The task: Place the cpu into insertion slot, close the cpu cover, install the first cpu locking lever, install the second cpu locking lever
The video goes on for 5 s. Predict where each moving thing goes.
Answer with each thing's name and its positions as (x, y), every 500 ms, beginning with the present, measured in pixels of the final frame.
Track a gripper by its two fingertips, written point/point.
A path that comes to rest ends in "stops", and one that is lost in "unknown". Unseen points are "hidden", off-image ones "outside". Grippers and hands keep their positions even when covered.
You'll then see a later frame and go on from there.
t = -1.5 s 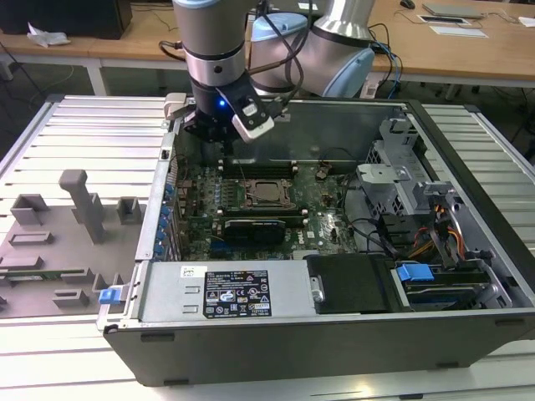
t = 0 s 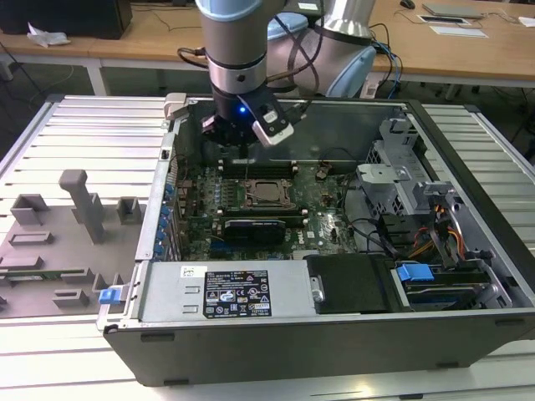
first metal CPU locking lever: (247, 169) (252, 170) (257, 171) (262, 172) stops
gripper: (247, 156)/(246, 156) (260, 157)/(260, 157) (269, 158)/(269, 158) (270, 159)/(270, 159) (272, 162)/(272, 162) (274, 162)/(274, 162) (274, 163)/(274, 163) (275, 166)/(274, 166) (275, 167)/(274, 167) (275, 170)/(275, 170) (275, 171)/(275, 171)

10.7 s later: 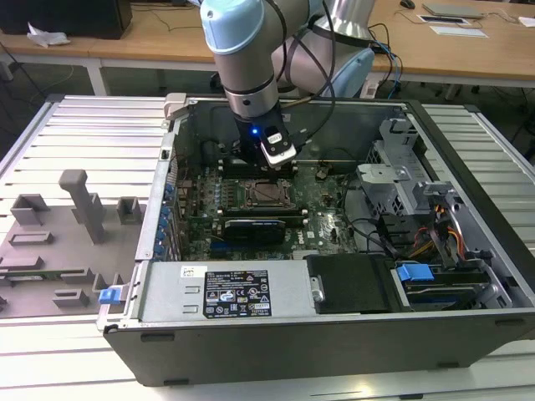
gripper: (275, 178)/(275, 178) (275, 175)/(275, 175) (276, 175)/(276, 175) (275, 176)/(274, 176) (270, 177)/(269, 177) (270, 178)/(269, 178) (269, 183)/(268, 183) (268, 187)/(267, 187) (268, 192)/(268, 192) (269, 193)/(268, 193) (269, 186)/(269, 186)

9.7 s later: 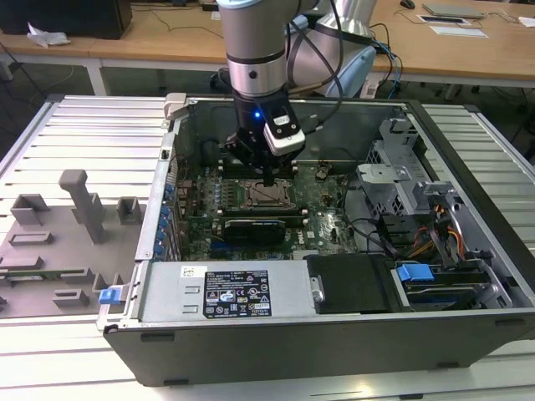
second metal CPU locking lever: (270, 197) (270, 197) (270, 198) (270, 199) (269, 201) (269, 202) (269, 203) (268, 205) stops
gripper: (270, 184)/(270, 184) (271, 188)/(270, 188) (271, 192)/(271, 192) (270, 195)/(270, 195) (265, 196)/(265, 196) (261, 198)/(261, 198) (259, 200)/(259, 200) (256, 203)/(256, 203) (254, 204)/(254, 204) (252, 205)/(251, 205) (248, 206)/(248, 206)

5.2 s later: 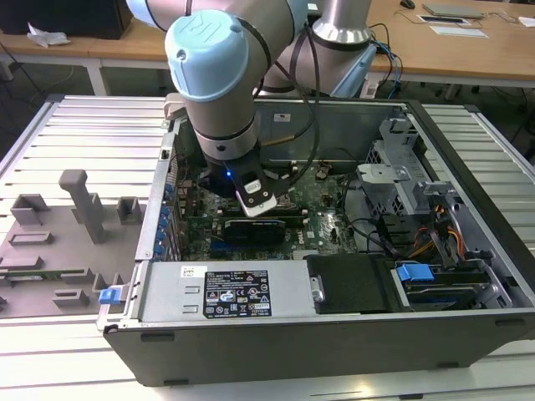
gripper: (247, 206)/(247, 206) (247, 205)/(247, 205) (246, 204)/(245, 204) (244, 204)/(244, 204) (245, 199)/(245, 199) (247, 199)/(246, 199) (253, 200)/(253, 200) (264, 200)/(263, 200) (270, 199)/(270, 199) (271, 190)/(271, 190) (271, 188)/(271, 188)

